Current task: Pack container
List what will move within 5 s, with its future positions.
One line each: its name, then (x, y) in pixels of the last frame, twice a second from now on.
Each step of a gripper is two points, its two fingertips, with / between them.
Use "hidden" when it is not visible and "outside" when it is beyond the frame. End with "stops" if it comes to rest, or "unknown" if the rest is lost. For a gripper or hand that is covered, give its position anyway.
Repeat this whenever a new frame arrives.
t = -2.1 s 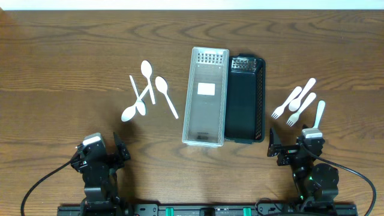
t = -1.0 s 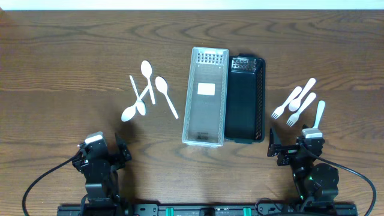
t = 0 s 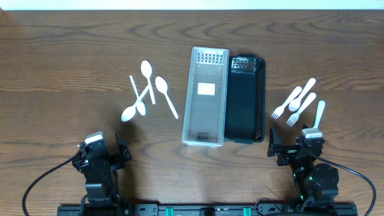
mint plastic fork: (317, 121) (317, 121) (317, 121) (317, 121) (317, 121) (317, 121) (317, 121) (317, 121) (316, 123) (314, 110) (298, 93)
robot's left gripper: (84, 145)/(115, 135) (92, 143)/(122, 134) (117, 139)/(144, 138) (106, 116)/(137, 111) (109, 106)/(139, 101) (100, 110)/(131, 105) stops
robot's right gripper: (272, 129)/(302, 126) (272, 128)/(302, 126) (266, 128)/(291, 125) (276, 97)/(306, 100) (283, 75)/(312, 85) (310, 101)/(335, 117) (313, 112)/(332, 122) (311, 114)/(325, 121) (315, 116)/(317, 118) (317, 117)/(319, 118) (284, 79)/(284, 79)

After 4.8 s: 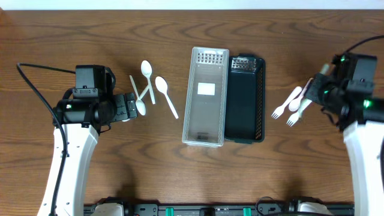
mint plastic fork: (314, 89) (274, 100) (249, 107) stops
white plastic fork: (301, 110) (301, 110) (301, 110) (301, 110) (300, 104) (297, 94) (294, 85) (259, 87) (233, 103) stops
white wide-handled spoon: (302, 95) (302, 95) (302, 95) (302, 95) (302, 97) (303, 100) (304, 102) stops
robot's right gripper: (313, 85)/(313, 85) (257, 84)/(258, 84) (257, 78)/(279, 84) (315, 94)/(332, 106) (301, 106)/(313, 115) (307, 114)/(307, 114) (311, 96)/(311, 96) (253, 86)/(253, 86) (245, 80)/(265, 87) (312, 89)/(330, 104) (301, 100)/(316, 112)

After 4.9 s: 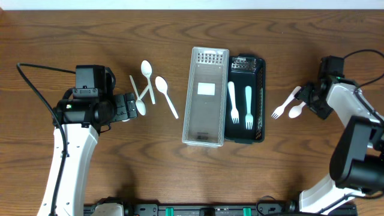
white wide-handled spoon: (304, 103) (308, 107) (309, 101) (268, 90) (245, 96) stops
white plastic fork: (286, 103) (286, 103) (286, 103) (286, 103) hidden (286, 103) (288, 104) (291, 107) (279, 87) (254, 98) (240, 112)
robot's right gripper: (303, 97)/(318, 110) (306, 106)/(309, 108) (308, 109)/(309, 109) (266, 85)/(267, 86) (239, 91)/(257, 96) (303, 79)/(318, 91) (287, 98)/(299, 109) (291, 105)/(293, 106) (293, 86)/(295, 86) (243, 93)/(244, 93) (245, 86)/(269, 90)

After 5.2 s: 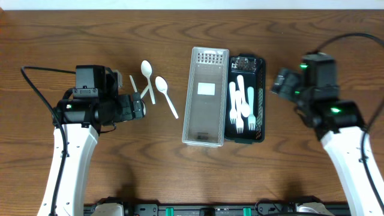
white plastic spoon: (138, 97) (138, 97) (138, 97) (138, 97) (136, 99) (145, 100) (187, 87) (192, 101) (198, 114) stops
robot's left gripper: (112, 110)/(141, 105) (114, 102)/(139, 92) (123, 92)/(141, 85) (124, 94)/(137, 90) (129, 93)/(132, 92) (137, 82)/(137, 81) (198, 79)/(198, 80) (191, 95)/(208, 100) (132, 75)/(154, 74) (121, 93)/(138, 97) (129, 99)/(144, 104)
robot's right gripper: (278, 75)/(304, 86) (293, 91)/(318, 104) (291, 95)/(316, 107) (291, 99)/(315, 111) (291, 103)/(313, 114) stops

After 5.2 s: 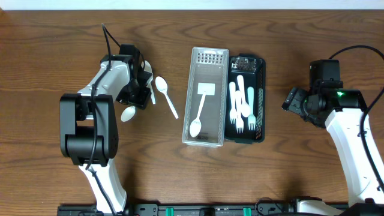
white plastic spoon: (134, 105) (150, 94) (170, 73) (205, 97) (208, 108) (209, 113) stops
white plastic spoon: (149, 80) (149, 80) (149, 80) (149, 80) (149, 80) (149, 80) (149, 80) (148, 79) (147, 78) (210, 93) (206, 116)
robot's left gripper: (131, 102)/(144, 107) (135, 115)/(136, 115) (171, 74)/(172, 74) (203, 101)/(208, 102) (148, 73)/(177, 70) (134, 82)/(153, 77) (137, 84)/(154, 81) (144, 89)/(145, 89) (147, 83)/(148, 83) (210, 96)/(211, 96) (179, 85)/(202, 87)

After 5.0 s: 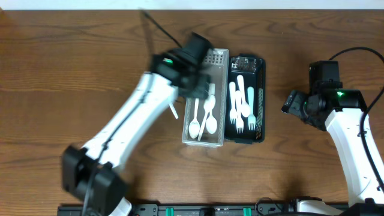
white plastic spoon: (166, 95) (166, 95) (166, 95) (169, 89) (175, 78) (198, 90) (206, 103) (199, 105) stops
robot's left gripper: (179, 85)/(202, 87) (146, 84)/(165, 78) (151, 91)/(168, 86) (166, 96)/(168, 96) (164, 90)/(164, 90) (213, 93)/(214, 93) (191, 92)/(208, 96) (116, 90)/(154, 95) (23, 166)/(75, 165) (16, 176)/(68, 174) (20, 173)/(72, 169)
robot's right gripper: (289, 106)/(313, 118) (289, 106)/(313, 118) (289, 106)/(313, 118) (289, 106)/(313, 118) (289, 107)/(313, 119) (289, 105)/(313, 116) (284, 99)/(307, 109) (291, 81)/(325, 77) (305, 131)/(350, 120) (302, 135)/(345, 125) (291, 157)/(329, 149)

